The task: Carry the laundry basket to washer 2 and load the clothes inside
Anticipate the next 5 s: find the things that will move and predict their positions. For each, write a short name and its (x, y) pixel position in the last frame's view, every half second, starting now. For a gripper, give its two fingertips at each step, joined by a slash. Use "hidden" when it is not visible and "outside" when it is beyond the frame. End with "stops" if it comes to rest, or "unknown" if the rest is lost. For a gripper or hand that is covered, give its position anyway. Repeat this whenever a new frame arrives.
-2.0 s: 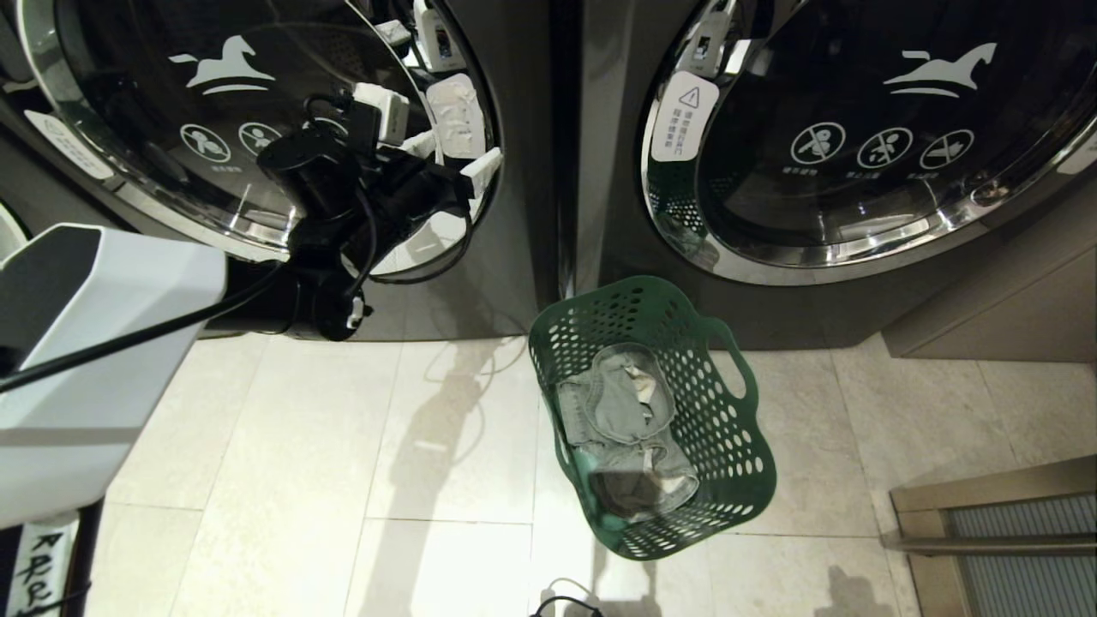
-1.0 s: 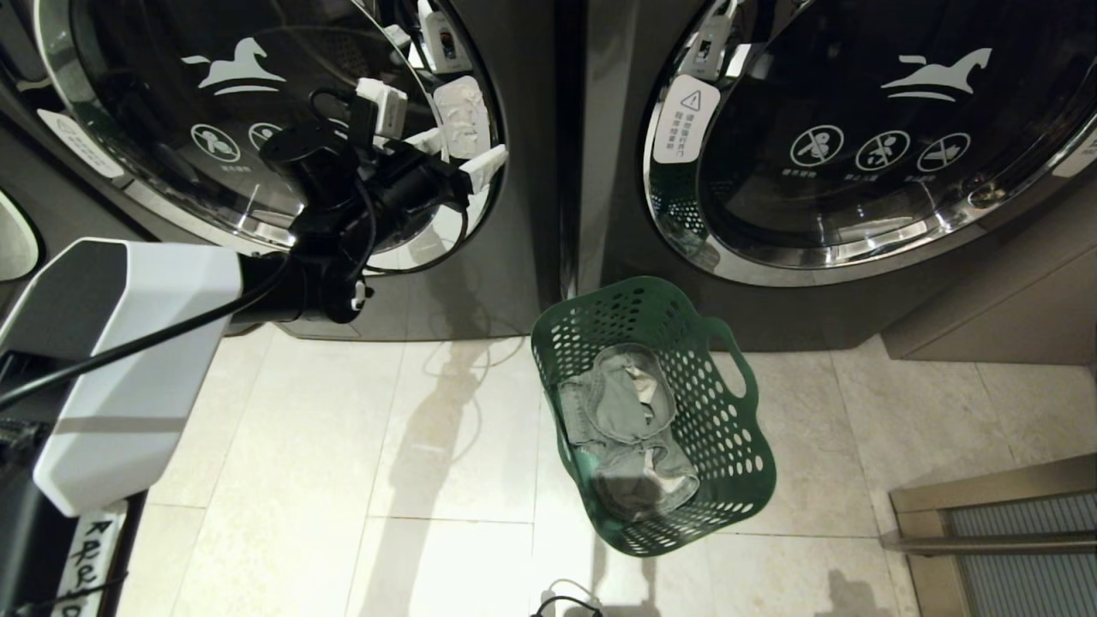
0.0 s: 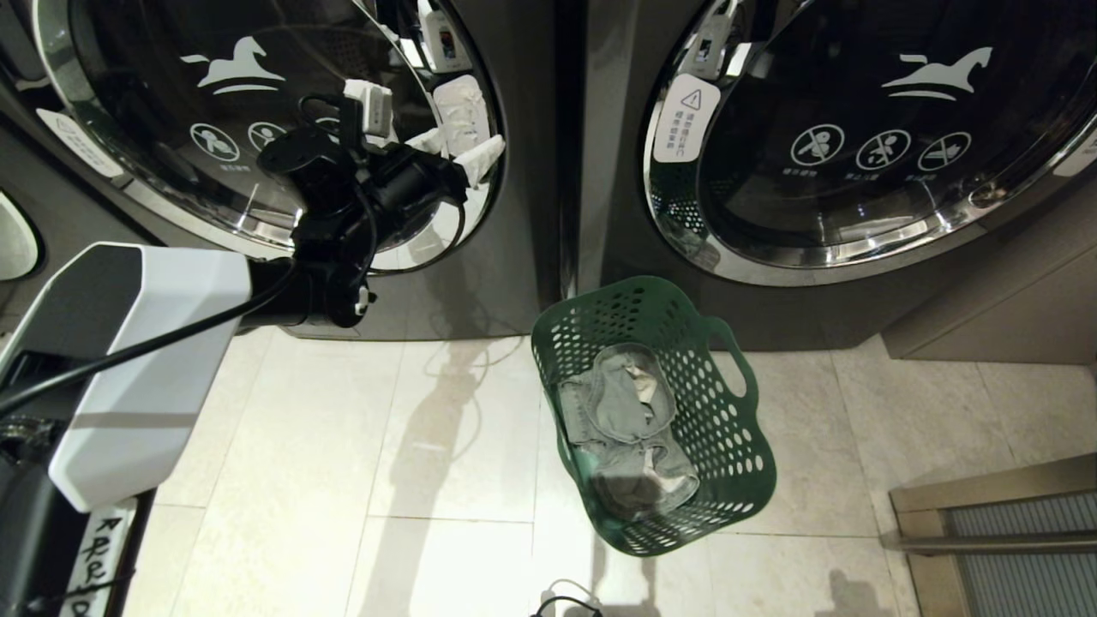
robot's left gripper: (450, 121)/(497, 136) (450, 119)/(491, 128) (476, 123)/(497, 134) (492, 117)/(514, 127) (495, 117)/(517, 128) (490, 130)/(512, 142) (494, 137)/(515, 149) (509, 140)/(528, 155) (517, 148)/(534, 165) (521, 149)/(537, 167) (519, 140)/(535, 158)

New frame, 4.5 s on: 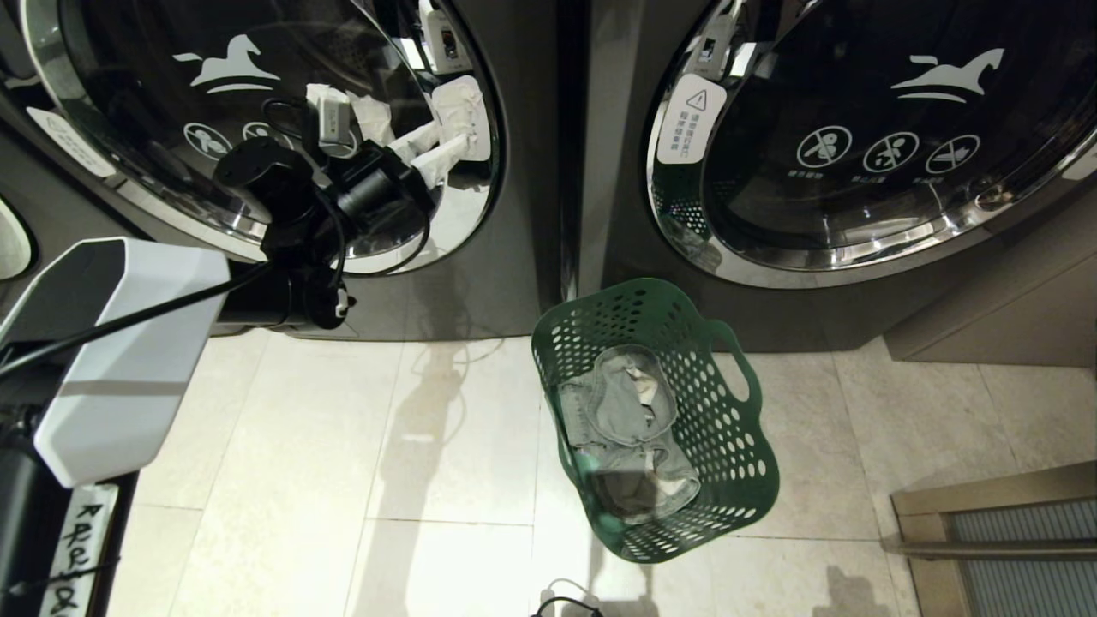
round glass washer door with chrome rim: (259, 106) (259, 106) (259, 106) (253, 113) (250, 120) (250, 124) (248, 128) (250, 123) (255, 117) stops
robot's left gripper: (521, 148)/(537, 167) (518, 139)/(535, 157) (514, 123)/(530, 140) (509, 122)/(524, 140) (504, 126)/(520, 144) (499, 143)/(525, 169) (464, 159)/(496, 197) (424, 171)/(453, 205) (317, 134)/(350, 160) (269, 147)/(297, 150) (144, 120)/(138, 78)

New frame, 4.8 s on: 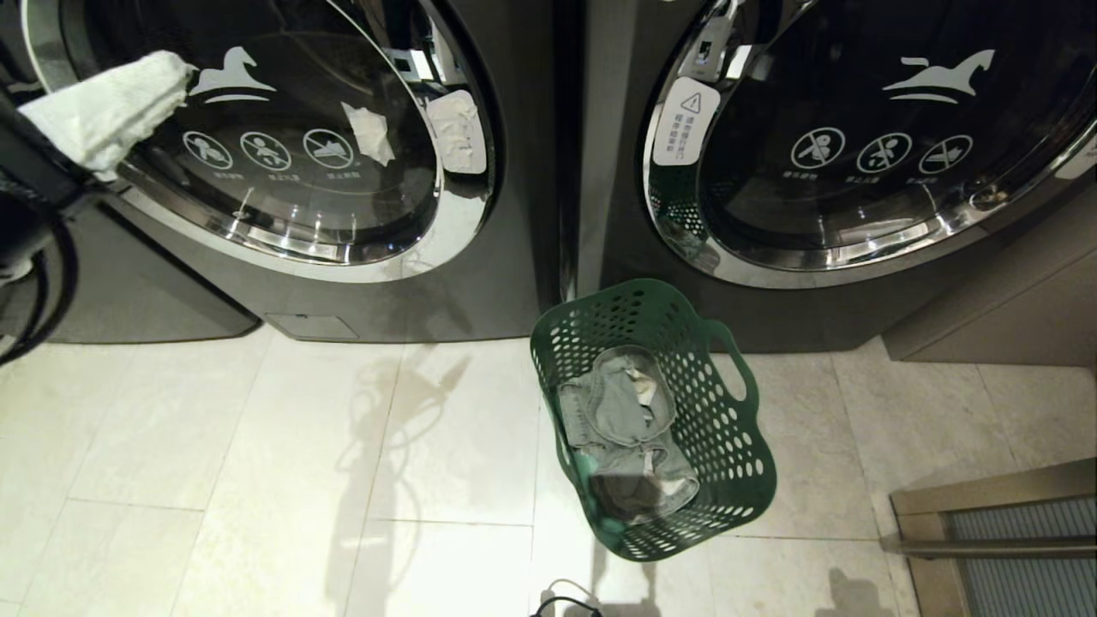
robot's left gripper: (184, 100)/(194, 80) (146, 201)/(145, 157) (180, 243)/(181, 206) (214, 257)/(222, 222) (279, 270)/(294, 240) (360, 231)/(394, 230) (401, 187)/(445, 200) (407, 165)/(455, 177) (404, 137)/(456, 151) (433, 131)/(485, 145) (462, 136)/(511, 155)

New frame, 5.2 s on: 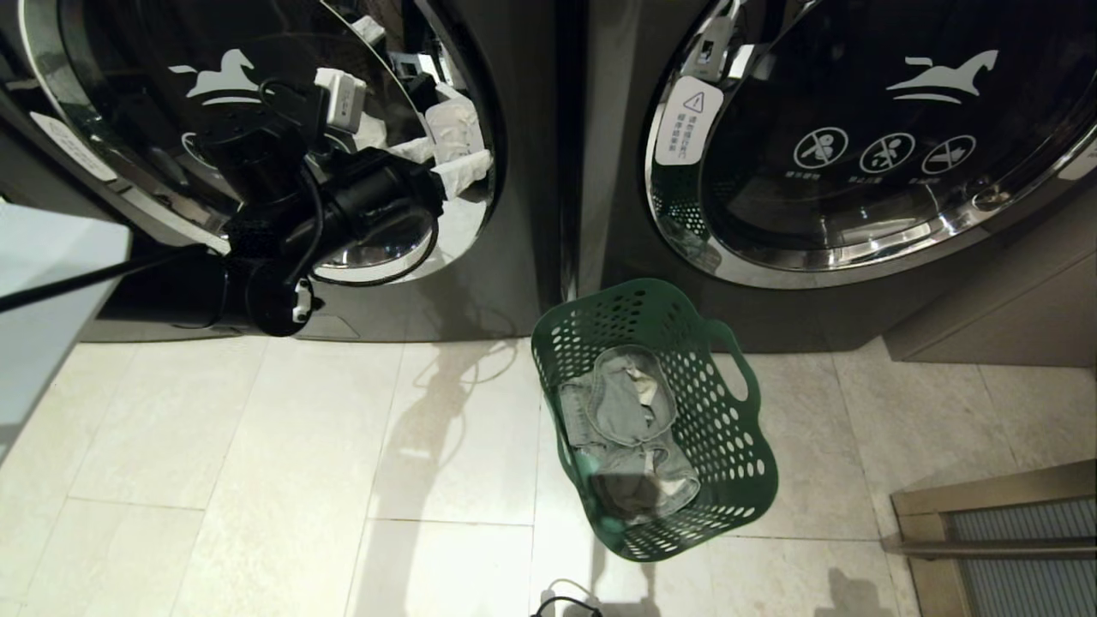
round glass washer door with chrome rim: (252, 120) (246, 129) (235, 142) (218, 158) (182, 201) (143, 254) (120, 297) (130, 277) (141, 257) (144, 251) (148, 246)
robot's left gripper: (473, 146)/(519, 167) (472, 173)/(514, 196) (321, 213)/(363, 220) (225, 209)/(268, 206) (56, 240)/(110, 223) outside outside stops

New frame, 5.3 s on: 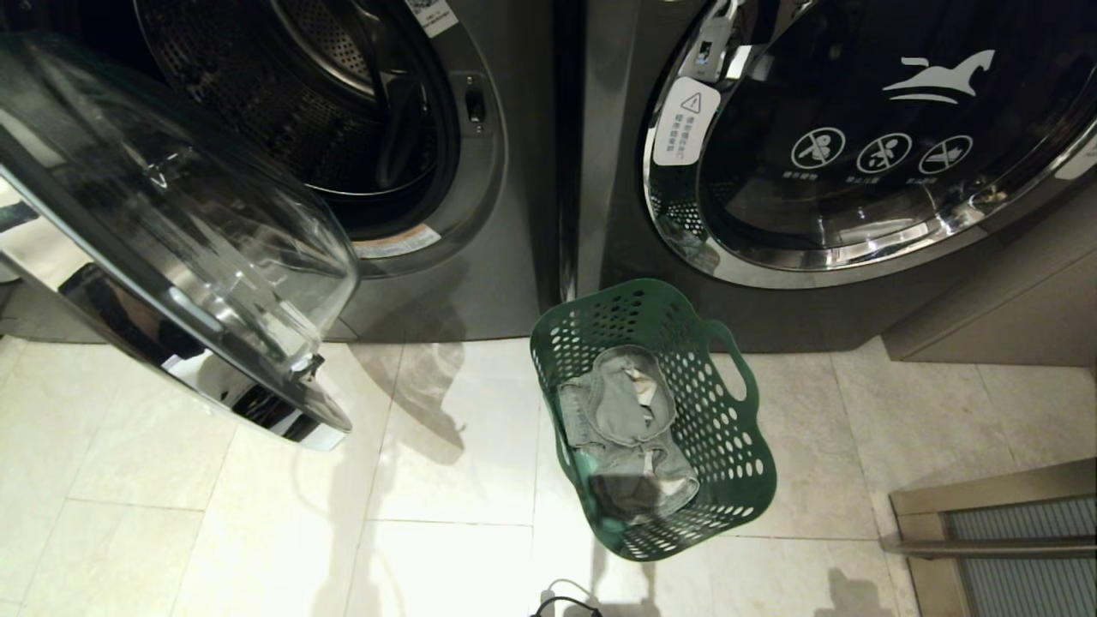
round glass washer door with chrome rim: (151, 242) (151, 242) (151, 242) (149, 244) (142, 259) (135, 273) (126, 289) (110, 318) (89, 347) (73, 362) (50, 362)
robot's left gripper: outside outside outside outside (65, 7)/(69, 7) outside outside outside outside stops

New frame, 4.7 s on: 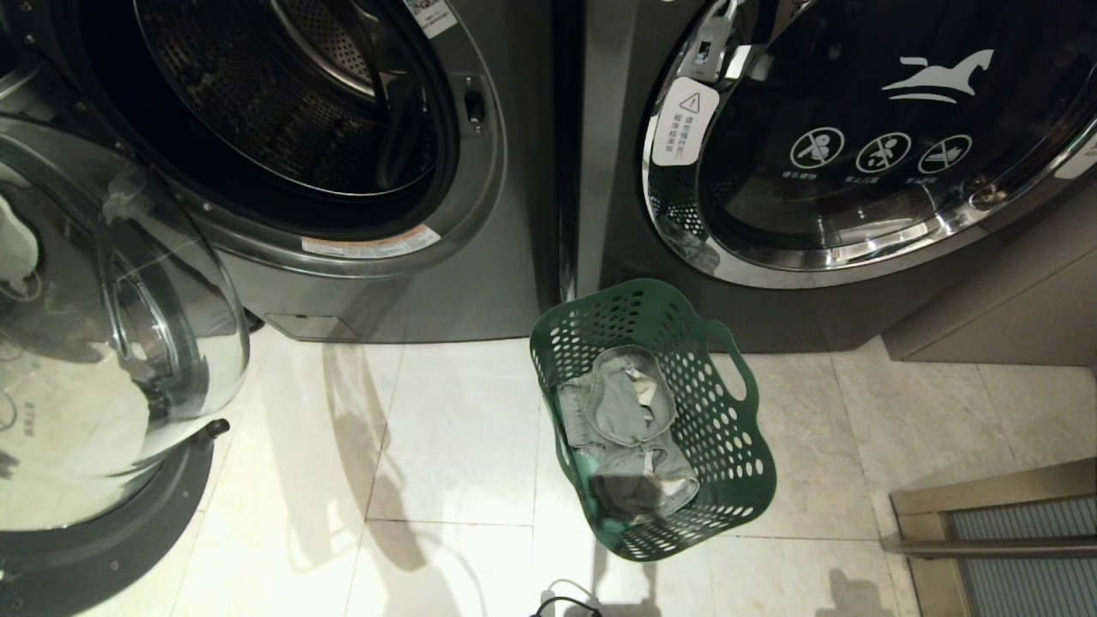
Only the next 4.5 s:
round glass washer door with chrome rim: (65, 367) (38, 358) (12, 345) (5, 313) (3, 286) (6, 259) stops
robot's left gripper: outside outside outside outside (36, 593)/(41, 594) outside outside outside outside outside

